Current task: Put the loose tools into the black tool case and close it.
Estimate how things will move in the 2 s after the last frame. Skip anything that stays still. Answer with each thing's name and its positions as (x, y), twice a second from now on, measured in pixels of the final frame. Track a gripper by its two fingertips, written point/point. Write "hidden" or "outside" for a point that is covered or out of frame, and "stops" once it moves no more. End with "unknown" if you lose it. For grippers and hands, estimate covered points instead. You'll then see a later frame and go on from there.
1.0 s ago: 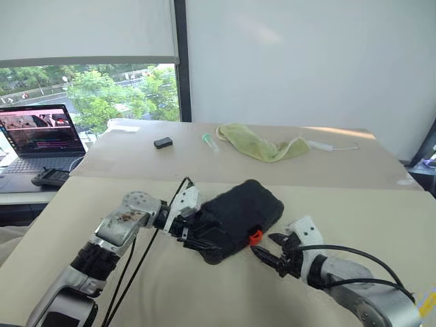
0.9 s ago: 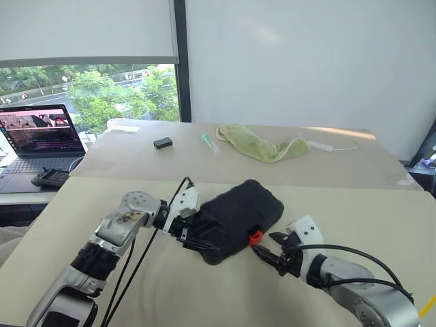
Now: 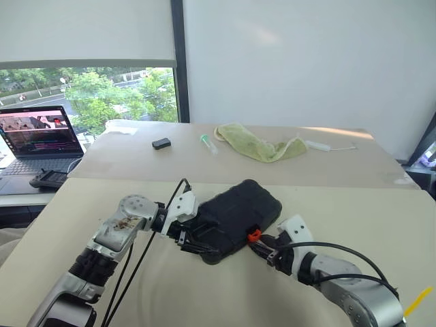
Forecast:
right gripper: (248, 243)/(259, 236) (249, 246)/(261, 235) (249, 249)/(264, 235) (257, 242)/(259, 240) (252, 244)/(254, 242)

